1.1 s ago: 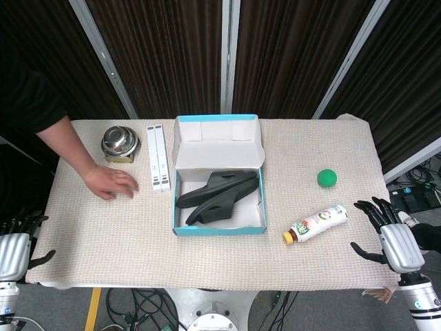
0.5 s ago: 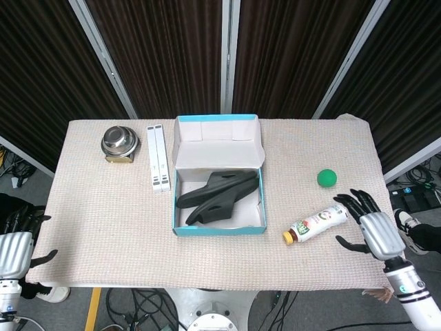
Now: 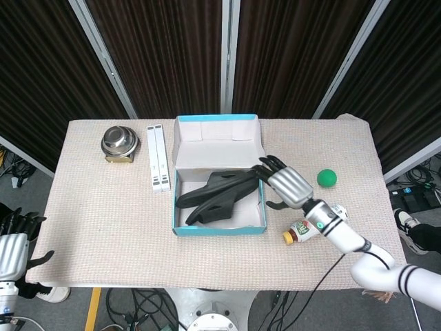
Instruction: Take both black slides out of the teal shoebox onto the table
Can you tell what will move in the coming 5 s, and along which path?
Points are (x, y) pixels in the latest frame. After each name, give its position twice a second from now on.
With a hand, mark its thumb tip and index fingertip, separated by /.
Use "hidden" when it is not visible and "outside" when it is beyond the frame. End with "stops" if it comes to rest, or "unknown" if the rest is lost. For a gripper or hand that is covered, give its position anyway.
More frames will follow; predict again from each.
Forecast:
black slide sandal: (221, 202) (220, 202) (217, 205) (219, 203) (248, 186) (304, 166) (310, 162) (302, 158) stops
left robot hand: (54, 252)/(46, 219) (51, 251)/(43, 219) (51, 251)/(42, 220) (51, 251)/(42, 220) (53, 250)/(45, 218) (57, 248)/(50, 215) (58, 249)/(51, 216) (56, 249)/(49, 217) (71, 235)/(67, 202) (124, 211)/(130, 178) (171, 206)/(186, 174)
right robot hand: (266, 203)/(251, 169) (233, 197)/(211, 171) (217, 198)/(199, 177) (208, 198)/(195, 184) (232, 184)/(223, 172) (292, 167)/(283, 146) (304, 160)/(297, 133) (302, 158)/(298, 121) (306, 159)/(303, 120) (330, 165)/(332, 121) (347, 170)/(356, 122)

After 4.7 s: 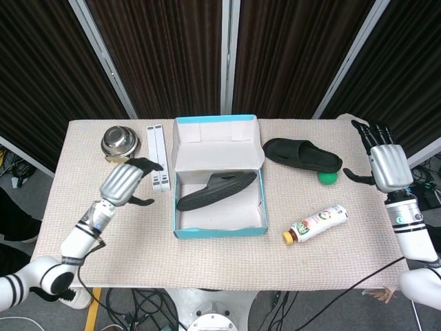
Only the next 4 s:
black slide sandal: (217, 190) (217, 190) (217, 190) (217, 190) (218, 187) (211, 176) (136, 167) (102, 182) (115, 202)
left robot hand: (154, 201)/(163, 169) (183, 209)/(201, 178) (192, 208)/(205, 177) (201, 209)/(209, 180) (204, 205)/(210, 182) (196, 199)/(198, 177) (126, 192)/(123, 171) (98, 203)/(96, 183) (101, 209)/(107, 188)
right robot hand: (343, 169)/(351, 121) (349, 170)/(359, 122) (355, 171)/(365, 123) (356, 171)/(368, 124) (357, 170)/(370, 124) (356, 170)/(370, 123) (356, 174)/(369, 127) (358, 177)/(375, 130) (363, 180)/(381, 133)

